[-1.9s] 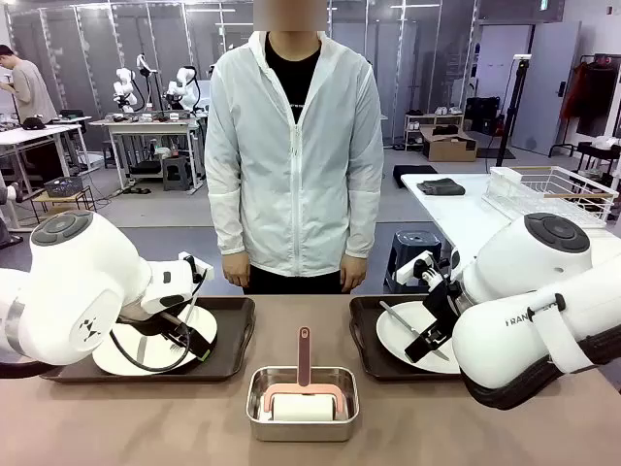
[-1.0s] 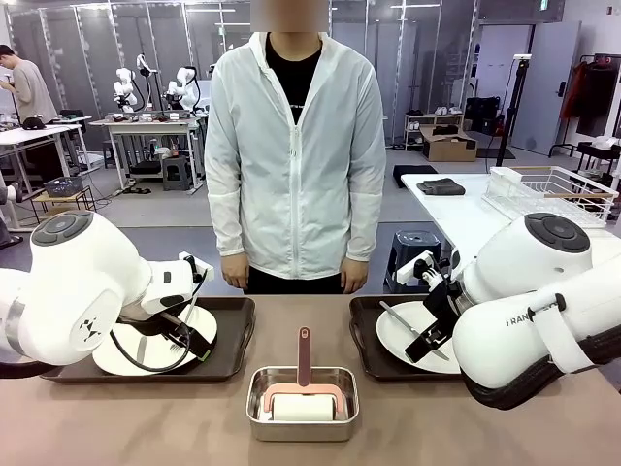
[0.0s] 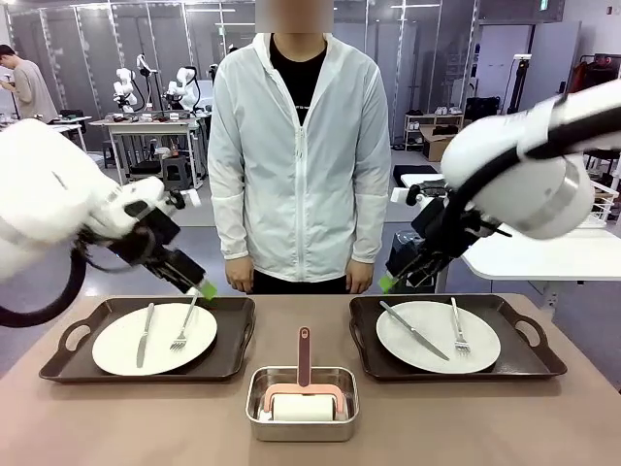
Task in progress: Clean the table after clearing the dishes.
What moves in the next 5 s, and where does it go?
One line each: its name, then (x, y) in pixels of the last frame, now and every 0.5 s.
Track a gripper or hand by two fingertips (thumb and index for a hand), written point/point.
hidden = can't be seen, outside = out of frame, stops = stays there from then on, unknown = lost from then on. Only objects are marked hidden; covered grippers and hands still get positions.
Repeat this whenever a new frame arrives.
hand on the left: (251, 285)/(247, 292) (253, 286)/(249, 293) (253, 286)/(249, 293) (252, 286)/(249, 293) (252, 286)/(248, 293) (252, 286)/(248, 293) (253, 286)/(250, 293) (261, 286)/(257, 294) (283, 284)/(281, 292) (321, 286)/(319, 297) (347, 301)/(342, 316)
hand on the right: (347, 287)/(351, 294) (349, 287)/(352, 295) (349, 287)/(353, 295) (349, 287)/(352, 295) (348, 287)/(351, 295) (347, 287)/(351, 295) (347, 287)/(351, 295) (356, 287)/(359, 295) (385, 284)/(389, 294) (444, 282)/(453, 294) (484, 290)/(501, 296)
robot's left gripper: (211, 294)/(190, 288) (186, 254)/(183, 275) (192, 258)/(188, 286) (194, 260)/(191, 287) (145, 248)/(154, 281) (74, 256)/(90, 289) (16, 266)/(31, 298) outside outside outside outside
robot's right gripper: (410, 284)/(383, 287) (406, 280)/(392, 255) (401, 277)/(393, 245) (403, 277)/(395, 245) (440, 273)/(440, 238) (491, 283)/(497, 250) (552, 283)/(559, 250) (595, 284)/(602, 251) outside stops

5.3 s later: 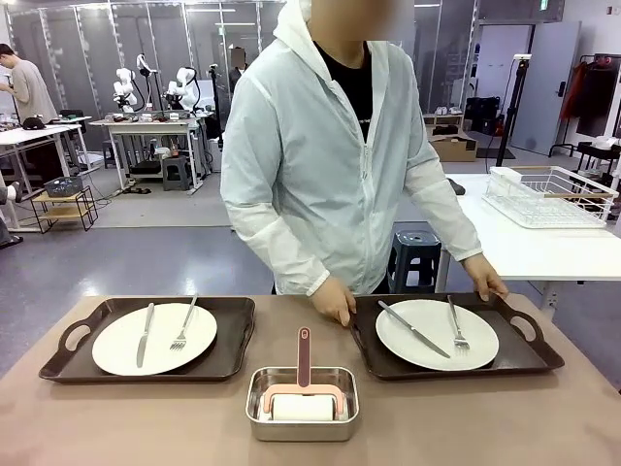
dark brown tray: (452, 336) (459, 296) (466, 255) (460, 223) (467, 213) stops
white plate: (437, 334) (451, 293) (465, 252) (461, 222) (464, 213) hidden hidden (469, 209) (469, 209) (469, 209) hidden
silver knife: (414, 329) (434, 294) (453, 258) (459, 224) (461, 214) hidden hidden (467, 210) hidden hidden hidden
silver fork: (457, 324) (461, 285) (465, 246) (460, 216) (462, 209) hidden hidden (466, 204) hidden hidden hidden
dark grey cloth: (441, 186) (441, 186) (441, 186) (441, 186) (441, 186) hidden (441, 186) hidden hidden hidden (454, 152)
hand on the left: (354, 309)/(346, 324) (391, 287)/(384, 299) (427, 265)/(421, 275) (452, 235)/(445, 243) (468, 224)/(462, 234) outside outside outside outside outside outside
hand on the right: (484, 298)/(503, 298) (461, 263)/(474, 262) (438, 228)/(445, 226) (425, 202)/(431, 200) outside outside outside outside outside outside outside
robot's right gripper: outside outside outside (564, 261)/(560, 240) (446, 282)/(443, 287) (409, 307)/(411, 323) (409, 307)/(412, 323) (397, 310)/(402, 324) (350, 325)/(351, 330) (324, 332)/(324, 334) (319, 341)/(319, 342)

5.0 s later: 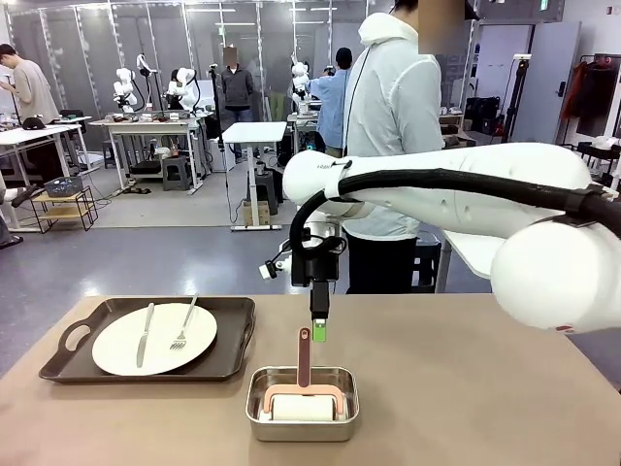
silver knife: hidden (477, 155) (471, 158) (466, 159) hidden (508, 165) hidden hidden hidden hidden hidden
silver fork: hidden hidden hidden hidden hidden hidden hidden (466, 204) hidden hidden (497, 161)
pink lint roller: (304, 386) (304, 386) (304, 386) (304, 386) (304, 384) (308, 360) (321, 308) (347, 294) (375, 311) (378, 312) (382, 312)
dark grey cloth: (454, 152) (475, 163) (473, 166) (461, 165) (448, 161) hidden hidden hidden (452, 184) hidden hidden
hand on the left: outside (476, 154)/(474, 164) (467, 156)/(464, 166) (461, 159)/(458, 169) (484, 157)/(480, 166) (515, 149)/(511, 158) outside (463, 190)/(456, 197) (467, 171)/(462, 180) (483, 158)/(479, 168) (500, 146)/(496, 156)
robot's right gripper: (319, 341)/(319, 342) (311, 351)/(312, 351) (309, 359)/(309, 359) (308, 358)/(308, 358) (310, 354)/(310, 353) (310, 337)/(309, 337) (336, 276)/(334, 275) (370, 266)/(366, 262) (419, 313)/(415, 307) (417, 312)/(413, 307) (413, 304)/(408, 298)

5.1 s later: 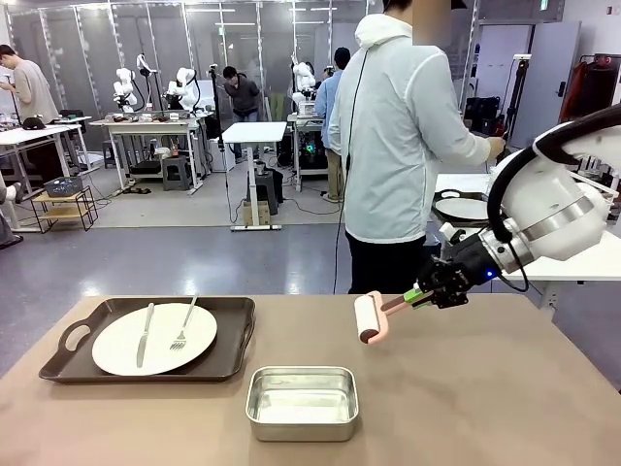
white plate: (469, 209) (468, 208) (465, 203) (460, 184) (467, 176) (477, 170) (500, 158) (523, 147) (554, 158) (572, 173) (571, 179)
pink lint roller: (382, 313) (382, 321) (389, 328) (428, 329) (473, 326) (510, 321) (522, 303) (533, 286) (537, 284) stops
dark grey cloth: hidden hidden hidden (469, 173) (478, 169) (482, 162) hidden hidden hidden hidden hidden
hand on the left: (504, 144)/(500, 153) (484, 176)/(480, 184) (470, 199)/(465, 207) (472, 182)/(467, 193) (469, 167)/(463, 180) (472, 167)/(467, 177) (491, 160)/(487, 170) (510, 153)/(506, 163) (549, 148)/(549, 158) (576, 151)/(578, 161) (570, 164)/(569, 172)
hand on the right: outside outside outside (459, 164)/(467, 166) (466, 163)/(476, 163) (466, 160)/(477, 156) outside outside outside outside outside
robot's right gripper: (411, 305)/(406, 299) (403, 316)/(398, 310) (409, 321)/(403, 315) (453, 320)/(447, 314) (511, 312)/(504, 308) (535, 308)/(526, 305) (553, 284)/(544, 282) (553, 264)/(544, 263) stops

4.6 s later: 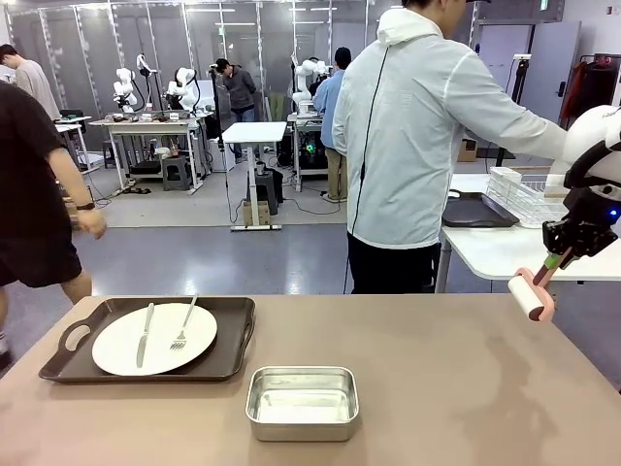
pink lint roller: (539, 284) (539, 284) (473, 236) (402, 270) (344, 300) (335, 308) (316, 344) (297, 366) (298, 370) (301, 375) (302, 376)
hand on the left: (576, 153)/(578, 163) (569, 166)/(567, 175) (468, 224)/(463, 234) (440, 230)/(431, 239) (418, 234)/(406, 244) outside (277, 256)/(273, 264) (231, 250)/(228, 258) (235, 257)/(233, 265) (242, 279)/(239, 287) (240, 289)/(236, 297)
robot's right gripper: (556, 267)/(547, 265) (556, 267)/(547, 265) (491, 216)/(484, 219) (386, 251)/(382, 258) (363, 272)/(359, 280) (364, 271)/(361, 279) (328, 312)/(327, 321) (303, 336)/(303, 345) (304, 337)/(304, 345) (307, 343)/(307, 350) (305, 342)/(305, 351)

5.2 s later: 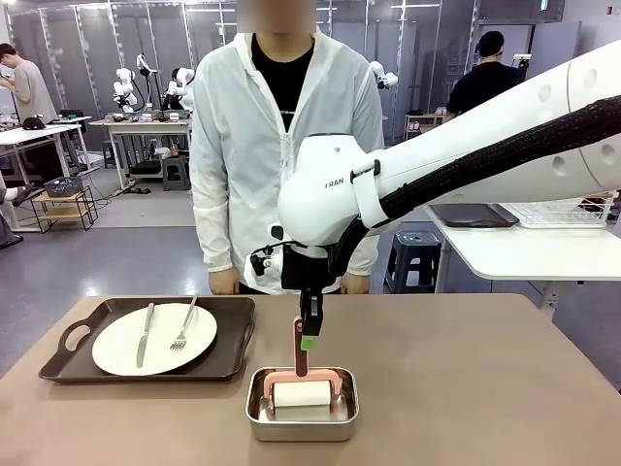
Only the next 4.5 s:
hand on the left: (238, 289)/(233, 298) (220, 290)/(215, 299) (213, 291)/(207, 300) (239, 289)/(235, 298) stops
hand on the right: (343, 292)/(347, 300) (334, 292)/(337, 300) (328, 292)/(331, 300) (336, 292)/(341, 300) (345, 292)/(350, 300) stops
robot's right gripper: (306, 334)/(306, 351) (308, 305)/(308, 331) (310, 302)/(310, 330) (310, 302)/(310, 330) (310, 302)/(310, 330) (306, 302)/(304, 326) (317, 267)/(318, 252) (369, 256)/(386, 220) (494, 266)/(508, 230) (613, 278)/outside

